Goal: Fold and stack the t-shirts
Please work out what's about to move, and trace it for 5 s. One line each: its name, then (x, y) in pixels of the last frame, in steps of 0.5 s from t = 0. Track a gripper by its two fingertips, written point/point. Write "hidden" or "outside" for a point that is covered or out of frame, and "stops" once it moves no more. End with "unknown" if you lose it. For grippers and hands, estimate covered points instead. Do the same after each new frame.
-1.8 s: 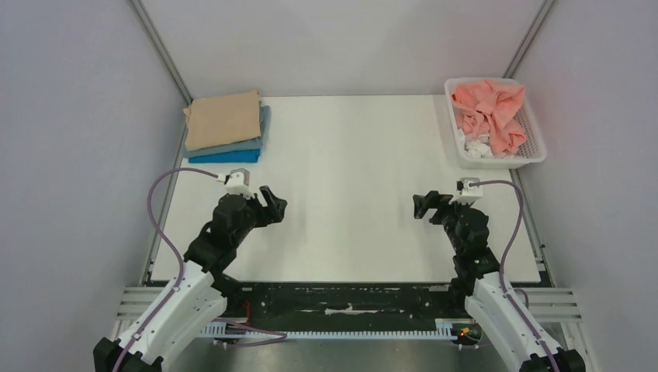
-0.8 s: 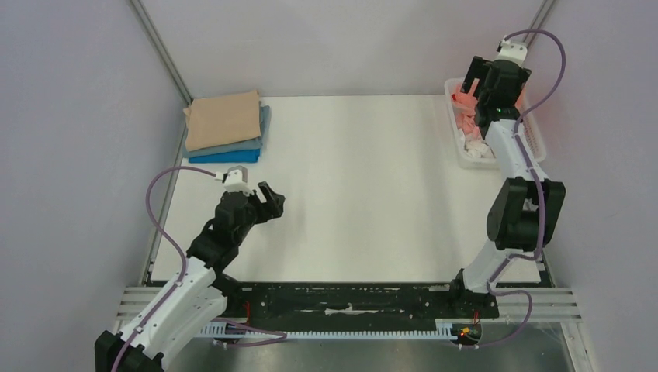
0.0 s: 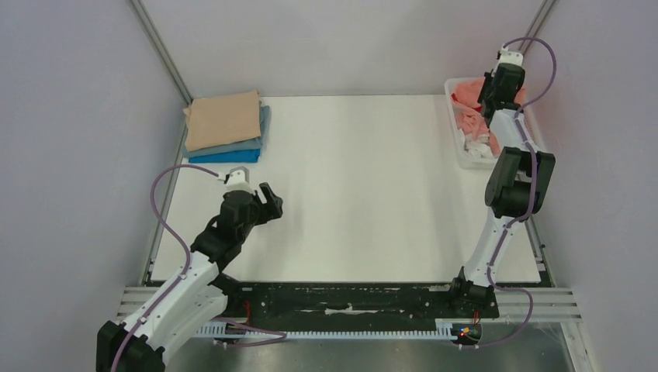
salmon pink t-shirt: (488, 113) (500, 98) (437, 135) (374, 173) (354, 197) (353, 202) (353, 202) (352, 202) (350, 205) stops
robot's left gripper: (257, 205)/(280, 199) (256, 203)/(279, 197) (256, 202)/(278, 196) (252, 206)/(274, 199) (259, 215)/(282, 208) (289, 235)/(310, 231) (313, 243)/(330, 239) (320, 236)/(320, 236) (290, 225)/(290, 225) (278, 218)/(278, 218) (275, 217)/(275, 217)
robot's right gripper: (491, 91)/(491, 91) outside outside (384, 39)/(384, 39) (411, 170)/(434, 174) (423, 174)/(453, 180) (425, 183)/(455, 188) (425, 183)/(455, 189) (404, 190)/(432, 191) (397, 178)/(415, 179) (402, 174)/(407, 175)

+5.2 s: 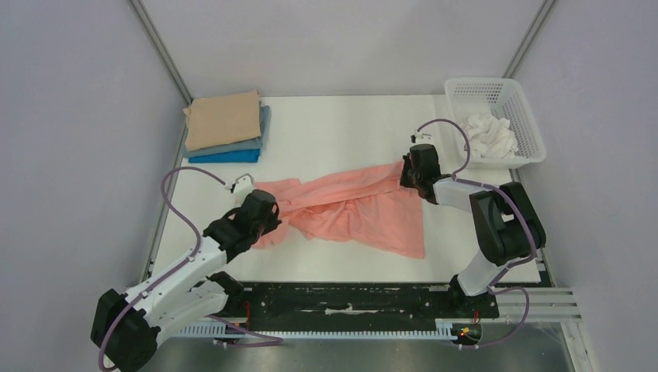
salmon pink t-shirt: (347, 208) (350, 196) (324, 157) (339, 163) (346, 127) (351, 89) (355, 162) (351, 175) (349, 181) (349, 188) (349, 188)
robot's left gripper: (274, 216)/(274, 216) (258, 167)/(258, 167) (208, 104)/(208, 104) (220, 72)/(220, 72) (255, 31)/(255, 31) (255, 81)/(255, 81) (300, 209)/(300, 209) (301, 243)/(301, 243) (301, 257)/(301, 257) (297, 247)/(320, 245) (284, 206)/(304, 197)
robot's right gripper: (405, 176)/(405, 176) (425, 138)/(425, 138) (476, 93)/(476, 93) (475, 77)/(475, 77) (457, 52)/(457, 52) (462, 84)/(462, 84) (434, 194)/(434, 194) (444, 220)/(444, 220) (447, 224)/(448, 224) (435, 215)/(467, 218) (406, 190)/(433, 189)

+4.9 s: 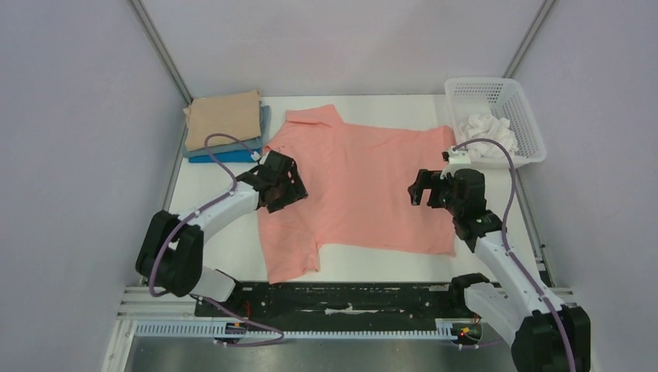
robot's left gripper: (285, 206)/(306, 196) (286, 221)/(305, 212) (282, 210)/(302, 201) (292, 190)/(311, 182) (291, 173)/(309, 165) (288, 176)/(309, 169) (266, 250)/(289, 245) (265, 273)/(282, 267) (270, 269)/(285, 263) (284, 262)/(284, 262) (289, 250)/(289, 250)
robot's right gripper: (410, 188)/(437, 187) (408, 201)/(435, 201) (407, 196)/(434, 196) (403, 196)/(428, 197) (402, 178)/(428, 181) (429, 156)/(458, 164) (431, 184)/(460, 192) (429, 191)/(458, 198) (429, 192)/(458, 199) (430, 194)/(459, 201) (436, 214)/(464, 228)

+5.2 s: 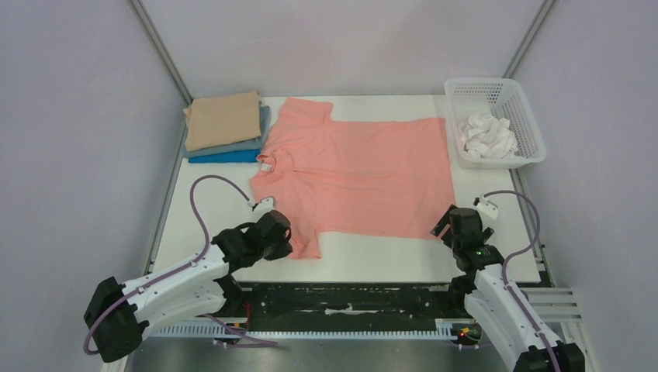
robot's left gripper: (290, 247)/(290, 247) (289, 247)/(289, 247) (282, 258)/(282, 258) (286, 270)/(286, 270) (304, 233)/(304, 233) (291, 184)/(291, 184) (285, 172)/(285, 172) (277, 166)/(291, 158) (280, 186)/(300, 177) (278, 207)/(297, 196) (270, 203)/(289, 191)
robot's right gripper: (439, 227)/(461, 241) (441, 226)/(449, 232) (445, 234)/(445, 234) (446, 237)/(446, 237) (445, 229)/(445, 229) (449, 211)/(449, 211) (450, 201)/(451, 201) (445, 186)/(459, 192) (409, 187)/(437, 189) (410, 187)/(439, 188) (411, 166)/(439, 166)

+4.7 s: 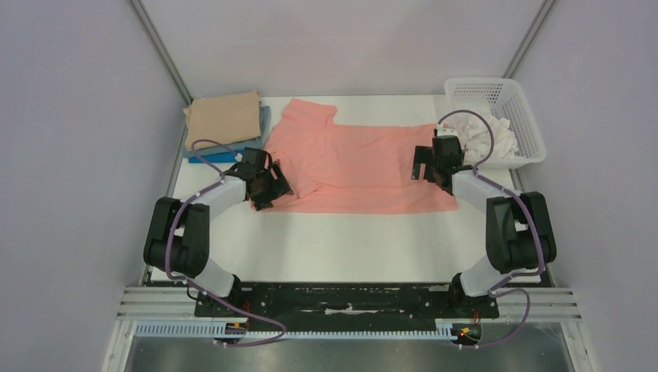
salmon pink t-shirt: (349, 166) (347, 168) (347, 168) (345, 189) (345, 198) stops
robot's left gripper: (273, 204)/(291, 193) (273, 200)/(291, 188) (281, 192)/(298, 180) (271, 234)/(289, 220) (266, 232)/(284, 218) (265, 238)/(281, 224) (258, 241)/(274, 227) stops
robot's right gripper: (418, 172)/(445, 174) (403, 170)/(432, 169) (391, 203)/(418, 202) (398, 222)/(424, 222) (387, 227)/(411, 219) (312, 242)/(313, 213) (294, 243)/(292, 227) (296, 237)/(295, 226) (297, 226)/(297, 226) (304, 208)/(304, 208) (318, 199)/(328, 188)

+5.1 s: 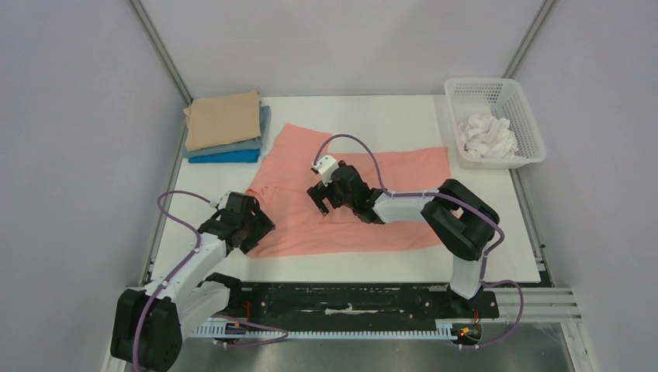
salmon pink t-shirt: (345, 199) (345, 199) (345, 199) (347, 208) (347, 216) (347, 220) stops
robot's left gripper: (257, 242)/(273, 227) (256, 229)/(274, 214) (284, 222)/(302, 209) (286, 232)/(303, 221) (284, 240)/(302, 228) (281, 240)/(300, 228) (283, 164)/(303, 151) (281, 145)/(300, 135) (296, 146)/(307, 141) (300, 149)/(300, 149) (286, 153)/(286, 153)
robot's right gripper: (317, 199)/(337, 181) (367, 181)/(396, 175) (381, 219)/(408, 215) (385, 232)/(410, 231) (381, 239)/(405, 241) (402, 233)/(429, 239) (404, 202)/(434, 207) (399, 201)/(429, 202) (400, 199)/(430, 200) (405, 199)/(435, 201) (418, 164)/(447, 169)

